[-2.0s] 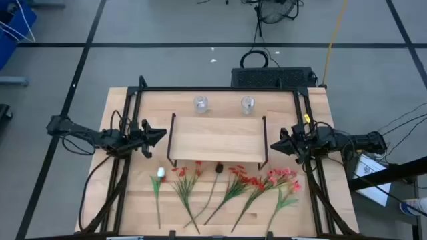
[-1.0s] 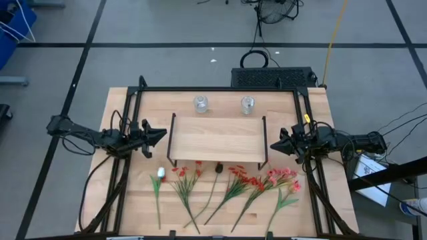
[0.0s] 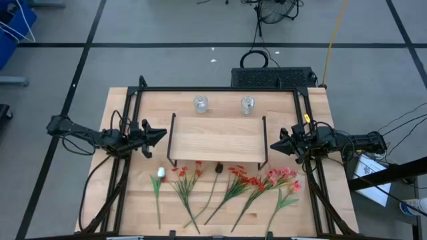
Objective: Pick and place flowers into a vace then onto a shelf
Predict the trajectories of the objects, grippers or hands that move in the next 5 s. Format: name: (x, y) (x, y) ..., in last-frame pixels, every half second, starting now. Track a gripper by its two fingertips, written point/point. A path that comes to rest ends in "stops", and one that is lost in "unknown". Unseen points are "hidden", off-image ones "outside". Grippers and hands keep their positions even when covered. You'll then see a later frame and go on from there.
robot's right gripper: (272, 146)/(272, 146) (273, 146)/(273, 146) (296, 123)/(296, 123) (284, 124)/(284, 124) (258, 186)/(258, 187) (244, 218)/(249, 221) (241, 217)/(249, 218) (237, 209)/(245, 212) (241, 203)/(249, 205) (247, 201)/(250, 202) (248, 207)/(249, 207)

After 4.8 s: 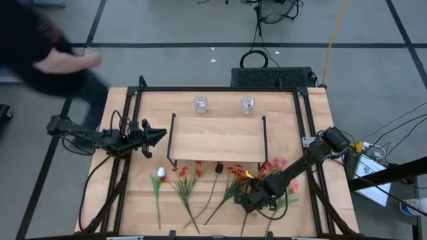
pink flower bunch: (264, 185) (270, 183) (277, 167) (288, 136) (299, 104) (292, 79) (281, 56) (265, 51) (258, 55) (258, 60) (259, 66)
robot's right gripper: (247, 204)/(248, 204) (260, 208)/(260, 208) (266, 193)/(266, 193) (278, 167)/(278, 167) (280, 137)/(280, 137) (287, 103)/(287, 103) (266, 81)/(266, 81) (253, 80)/(253, 80) (250, 84)/(250, 84) (251, 83)/(251, 83) (252, 92)/(252, 92)

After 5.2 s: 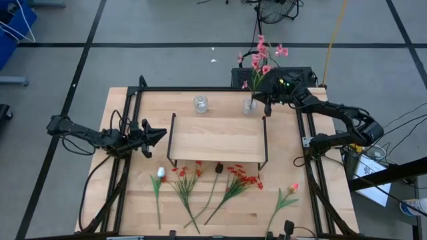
robot's right gripper: (252, 94)/(252, 94) (252, 94)/(252, 93) (251, 93)/(253, 89) (256, 84)/(260, 79) (279, 67)/(281, 67) (273, 84)/(271, 84) (258, 118)/(258, 118) (259, 159)/(259, 160) (280, 208)/(287, 209) (281, 208)/(288, 208) (284, 201)/(290, 201)

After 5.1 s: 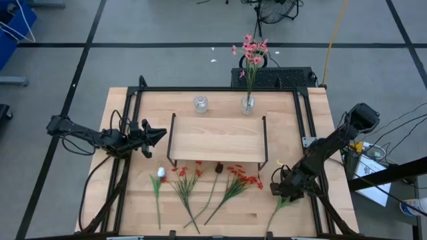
pink tulip: (282, 203) (282, 203) (284, 197) (290, 175) (291, 143) (284, 112) (276, 83) (257, 75) (257, 75) (257, 78) (256, 81)
robot's right gripper: (283, 200)/(289, 201) (284, 197)/(284, 197) (282, 194)/(282, 194) (288, 172)/(288, 172) (291, 135)/(291, 135) (291, 102)/(291, 102) (284, 71)/(284, 71) (258, 70)/(258, 70) (259, 69)/(259, 69) (259, 74)/(259, 74) (259, 78)/(259, 78)

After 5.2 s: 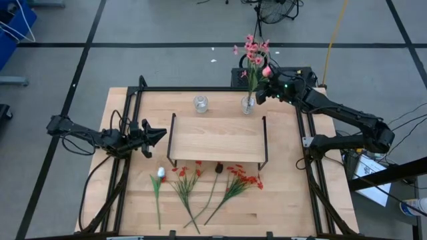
pink tulip: (256, 83) (259, 81) (262, 80) stops
robot's right gripper: (259, 81)/(259, 81) (257, 88)/(257, 88) (256, 88)/(256, 88) (263, 82)/(267, 82) (263, 75)/(267, 76) (261, 83)/(260, 82) (251, 123)/(249, 121) (256, 170)/(253, 167) (234, 192)/(237, 194) (225, 201)/(231, 203) (234, 190)/(239, 192)

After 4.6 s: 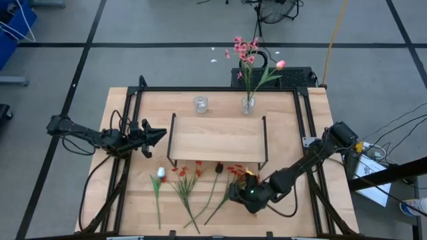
pink tulip: (265, 79) (265, 79) (265, 79) (265, 79) (265, 79) (265, 79) (265, 79) (264, 79) (262, 78) (260, 77) (253, 75)
red flower bunch: (234, 189) (234, 189) (229, 189) (229, 187) (237, 169) (257, 129) (277, 89) (271, 77) (259, 72) (256, 73) (255, 80)
robot's right gripper: (230, 199)/(236, 201) (234, 190)/(240, 192) (225, 192)/(230, 195) (228, 196)/(228, 196) (235, 172)/(235, 172) (258, 119)/(258, 119) (276, 88)/(276, 88) (259, 78)/(259, 78) (256, 71)/(256, 71) (256, 74)/(256, 74) (255, 80)/(255, 80)

